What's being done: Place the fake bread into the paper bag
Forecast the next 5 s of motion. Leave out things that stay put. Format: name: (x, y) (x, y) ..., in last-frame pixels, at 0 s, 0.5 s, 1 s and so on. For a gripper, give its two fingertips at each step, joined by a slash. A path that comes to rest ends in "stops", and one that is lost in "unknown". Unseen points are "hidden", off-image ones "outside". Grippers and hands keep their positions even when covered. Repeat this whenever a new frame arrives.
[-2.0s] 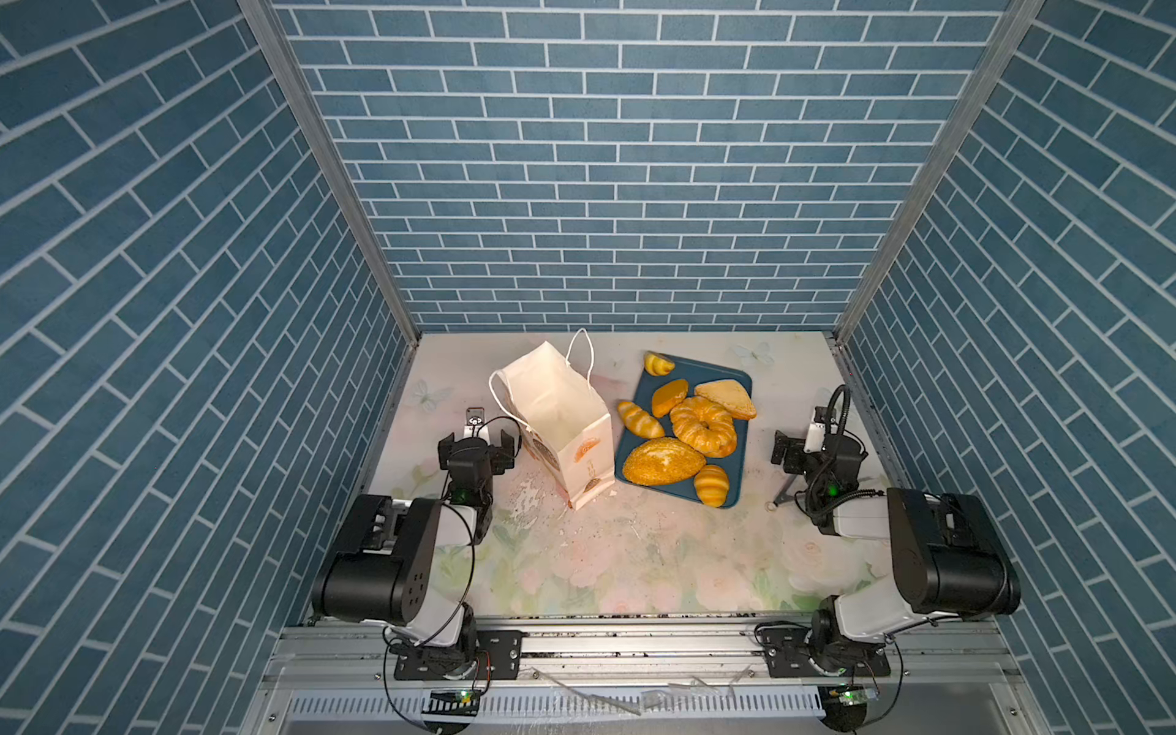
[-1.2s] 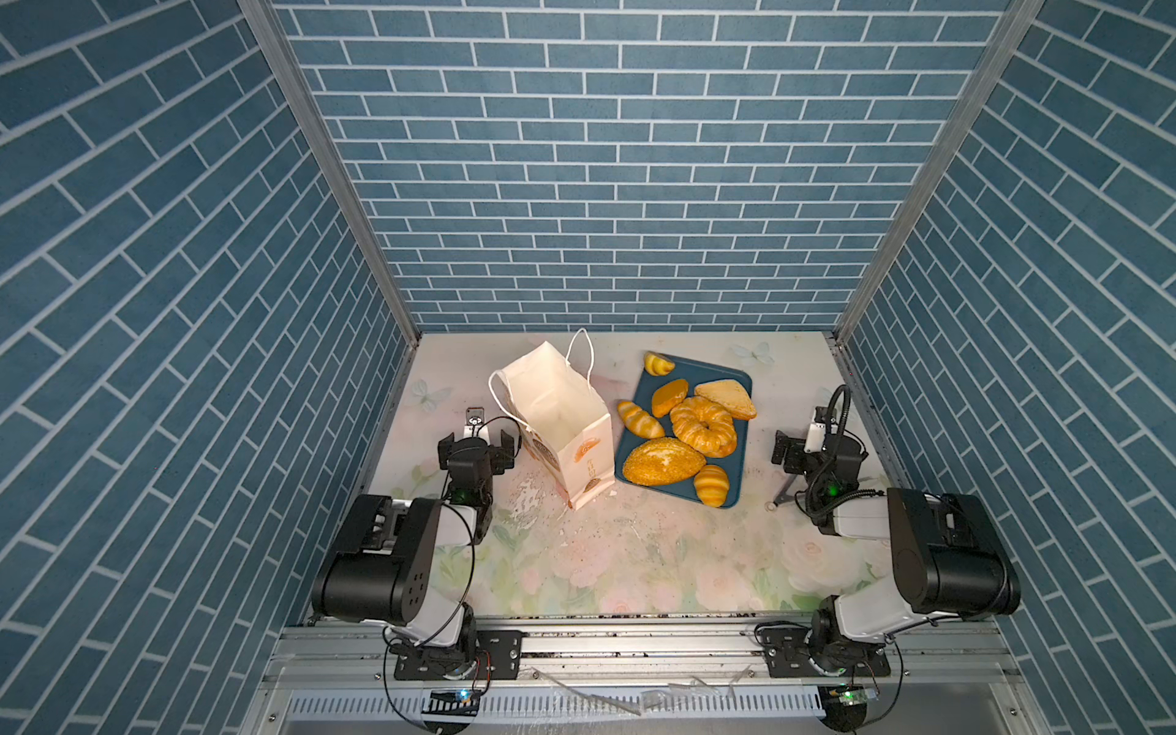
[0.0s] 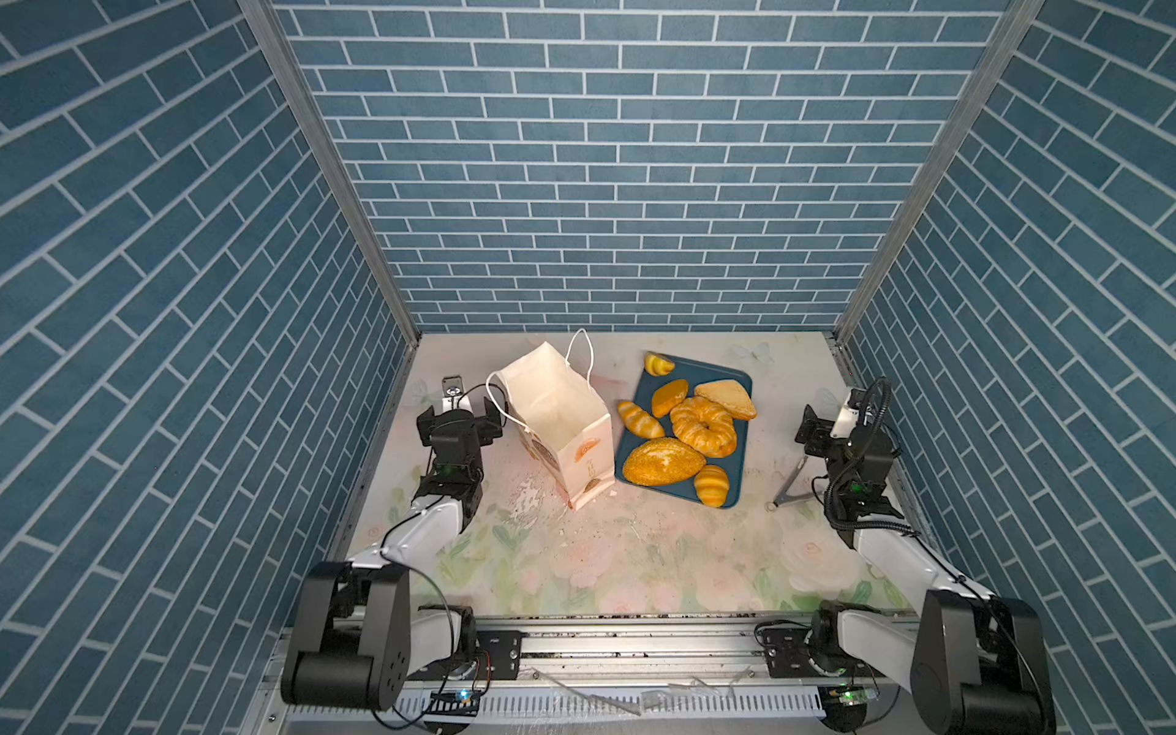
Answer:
robot's left gripper: (435, 408)/(484, 401) (401, 399)/(455, 378) (445, 385)/(497, 371) (500, 393)/(507, 391) (513, 353)/(514, 353) (514, 351)/(514, 351) (502, 362)/(503, 362) (499, 377)/(499, 377) (477, 376)/(506, 366) (455, 375)/(497, 367) (454, 375)/(497, 368)
robot's right gripper: (808, 408)/(852, 417) (794, 392)/(832, 397) (749, 381)/(778, 381) (745, 390)/(773, 392) (755, 391)/(783, 393) (755, 392)/(783, 396) (753, 400)/(781, 408) (752, 401)/(782, 411) (777, 425)/(815, 442) (790, 470)/(821, 499) (787, 476)/(812, 505)

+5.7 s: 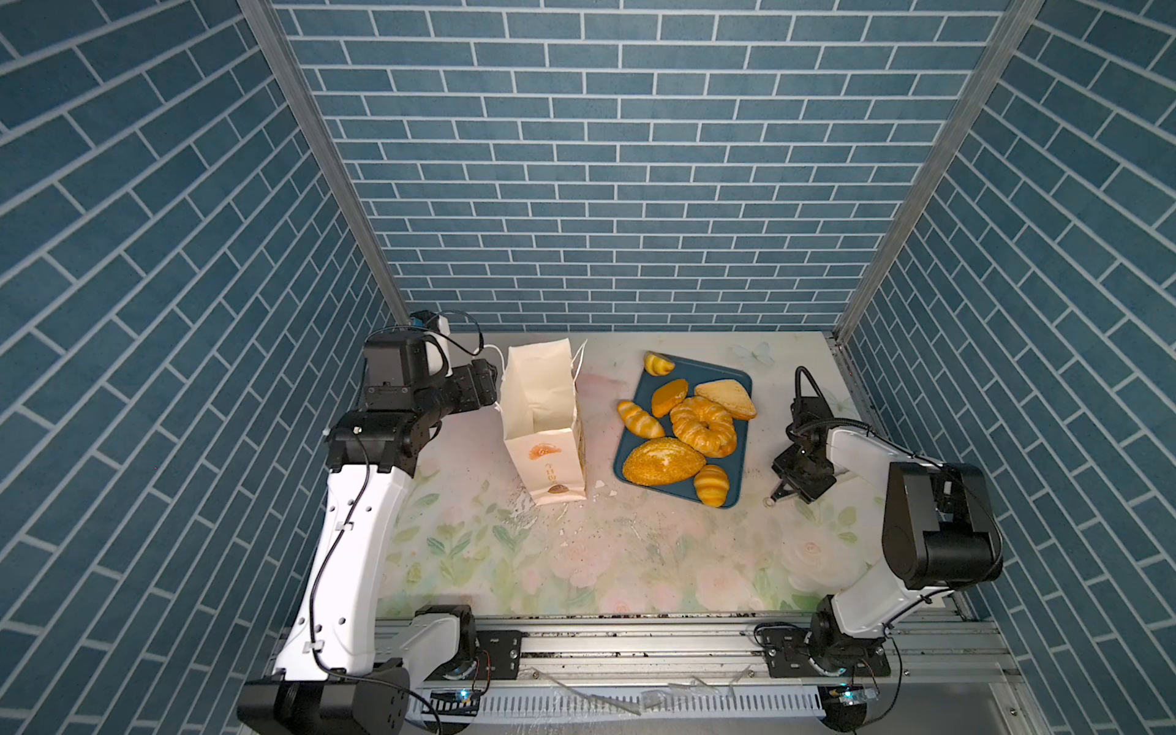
metal tongs with white tips: (809, 472) (790, 463) (780, 460) (775, 459) (774, 459) (776, 452) (779, 443) (777, 430) (767, 408) (757, 387) (728, 369)
robot's right gripper: (783, 478)/(801, 496) (771, 478)/(793, 487) (771, 482)/(802, 489) (767, 480)/(799, 488) (765, 482)/(795, 491) (770, 483)/(794, 490) (782, 464)/(808, 471) (785, 448)/(813, 453) (800, 435)/(829, 438) (779, 408)/(805, 406) (732, 382)/(755, 376)

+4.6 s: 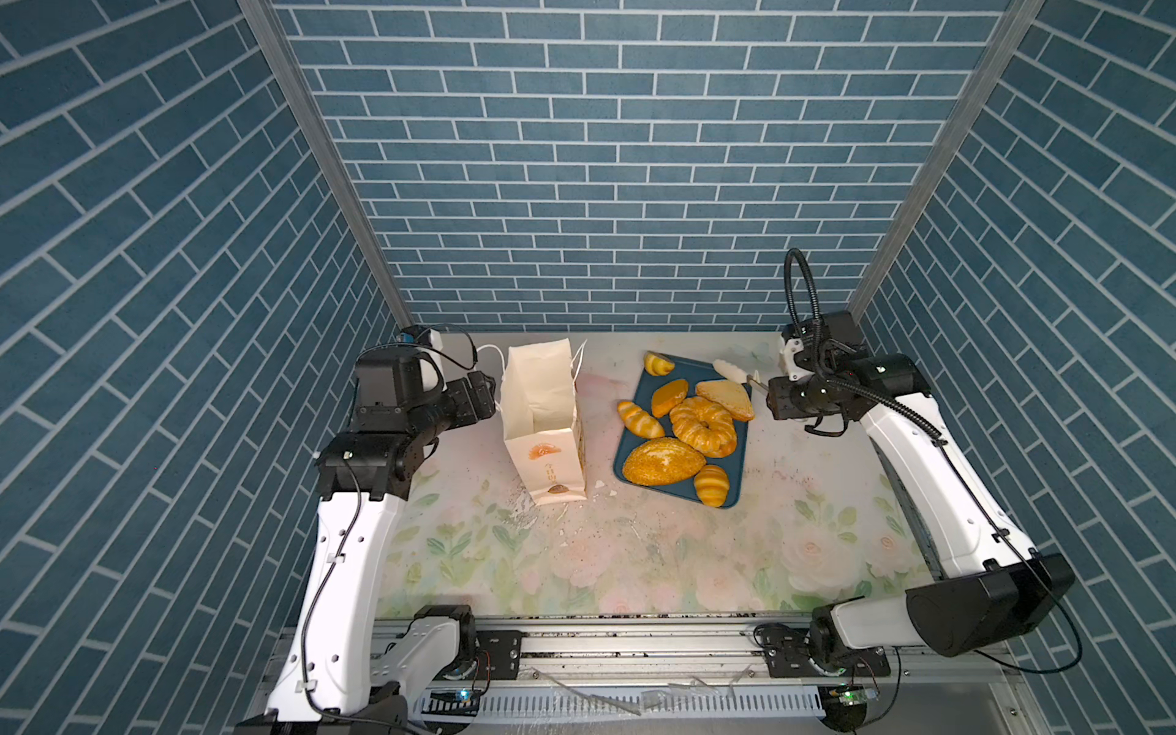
metal tongs with white tips: (755, 382) (721, 365) (688, 349) (676, 347) (671, 363) (671, 370) (673, 371) (681, 368) (688, 335) (650, 342) (601, 360)
small yellow bread roll: (658, 364) (658, 364) (658, 364) (658, 364) (656, 362) (656, 362) (657, 362) (663, 356) (665, 318) (624, 327) (574, 349)
robot's right gripper: (768, 402)/(794, 400) (725, 377)/(747, 371) (702, 362)/(723, 356) (690, 356)/(709, 349) (681, 375)/(699, 368) (679, 382)/(692, 376) (683, 391)/(694, 386) (694, 385)/(705, 380) (708, 363)/(720, 357) (664, 340)/(675, 330) (606, 383)/(614, 370)

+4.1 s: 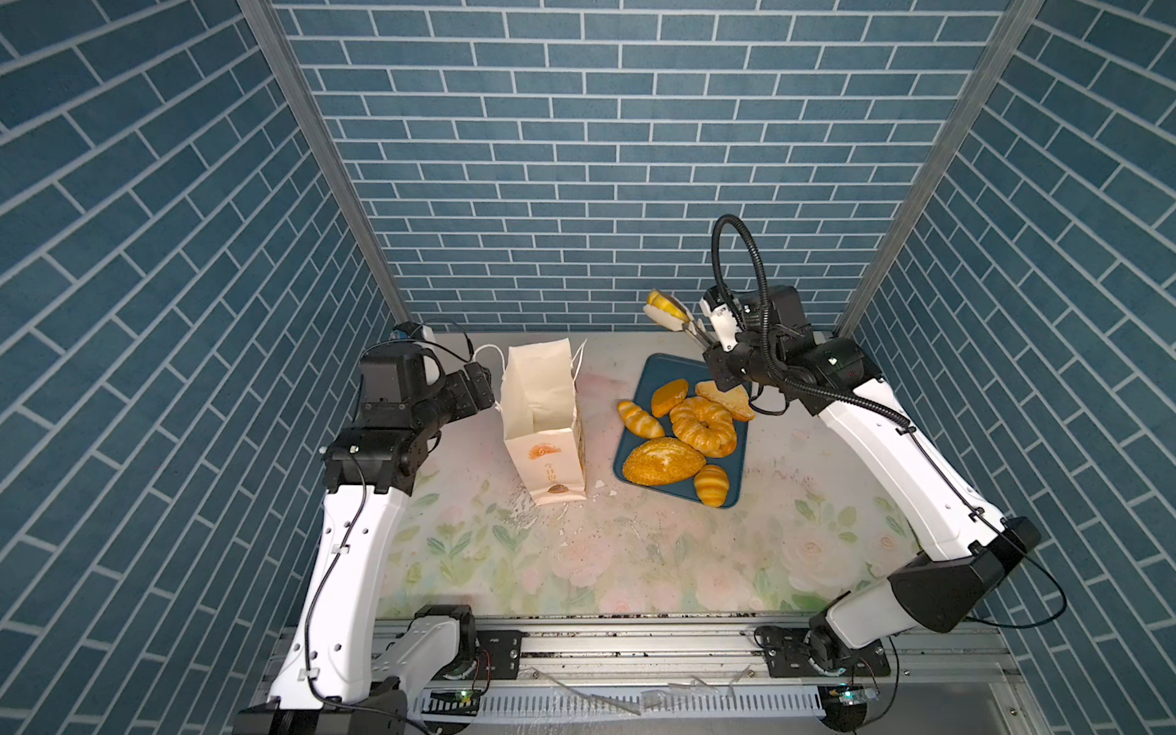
metal tongs with white tips: (689, 327) (640, 345) (592, 364) (563, 372) (566, 364) (571, 345) (672, 297) (746, 365) (743, 403) (740, 422) (739, 428)
small yellow bread roll: (665, 309) (614, 331) (563, 354) (533, 367) hidden hidden hidden hidden hidden hidden hidden
robot's left gripper: (443, 388)/(488, 373) (451, 392)/(492, 376) (456, 388)/(496, 372) (457, 387)/(497, 371) (457, 388)/(497, 372) (458, 386)/(499, 370) (467, 385)/(507, 370) (473, 380)/(512, 366) stops
robot's right gripper: (705, 356)/(717, 350) (652, 343)/(663, 332) (602, 390)/(610, 377) (602, 409)/(610, 393) (598, 410)/(609, 386) (608, 378)/(623, 355) (698, 327)/(720, 312) (760, 390)/(781, 385) (758, 434)/(778, 434) (751, 445)/(769, 446) (746, 447)/(759, 448)

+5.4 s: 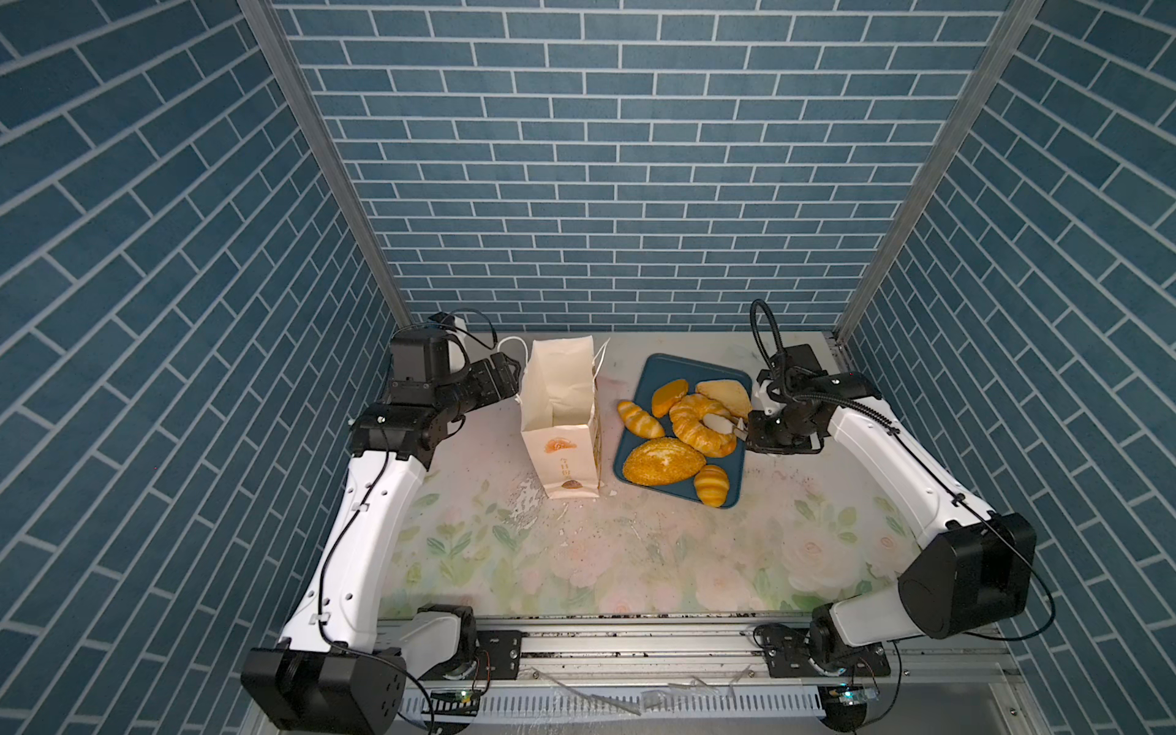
metal tongs with white tips: (741, 428) (747, 422) (766, 404) (769, 354) (689, 294) (625, 314) (597, 338) (597, 356) (609, 350) (644, 322) (706, 308)
large twisted ring bread: (704, 424) (708, 417) (726, 393) (724, 341) (638, 281) (575, 309) (550, 337) (554, 356) (566, 388) (576, 421) (575, 423)
robot's left gripper: (480, 379)/(519, 365) (481, 379)/(520, 365) (479, 376)/(519, 363) (478, 377)/(518, 363) (483, 375)/(521, 363) (477, 368)/(509, 358) (493, 366)/(510, 361) (503, 365)/(504, 365) stops
robot's right gripper: (747, 446)/(760, 447) (755, 445)/(767, 446) (778, 426)/(792, 426) (791, 388)/(805, 385) (716, 326)/(729, 319) (638, 342)/(648, 331) (627, 372)/(636, 362) (634, 377)/(643, 367) (632, 381)/(648, 365) (651, 339)/(671, 322) (729, 332)/(753, 323)

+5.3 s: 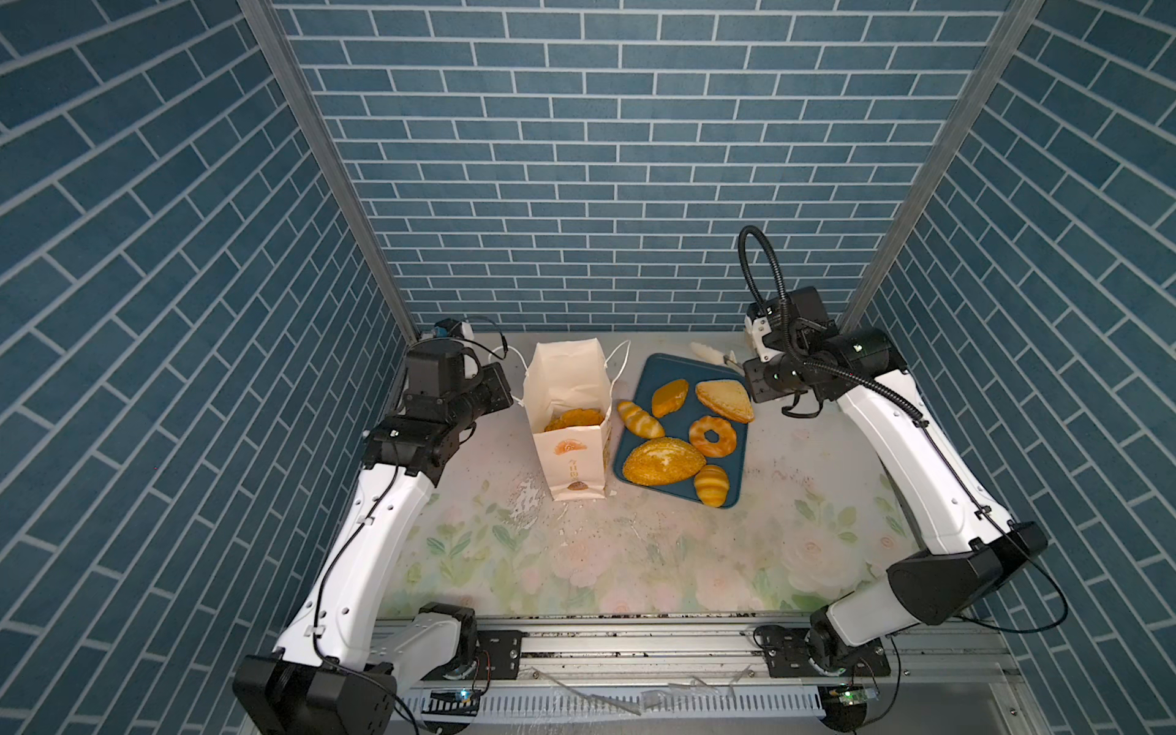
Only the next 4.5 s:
metal tongs with white tips: (733, 358) (737, 423) (746, 463) (737, 475) (728, 481) (740, 477) (754, 442) (738, 361) (645, 327) (601, 347)
striped oval bun: (711, 485) (711, 485) (711, 485) (711, 485) (712, 485) (719, 480) (728, 439) (709, 345) (615, 311) (571, 334)
robot's left gripper: (502, 374)/(503, 374) (501, 378)/(506, 377) (501, 378)/(506, 377) (502, 378)/(507, 377) (504, 377)/(508, 376) (503, 377)/(509, 376) (502, 377)/(513, 375) (481, 382)/(513, 376) (472, 387)/(508, 381) (473, 387)/(509, 382)
robot's right gripper: (747, 382)/(770, 376) (753, 442)/(775, 437) (767, 479)/(787, 475) (753, 489)/(772, 485) (744, 494)/(760, 490) (755, 493)/(769, 489) (776, 473)/(790, 470) (766, 383)/(780, 378) (670, 355)/(682, 345) (629, 364)/(639, 352)

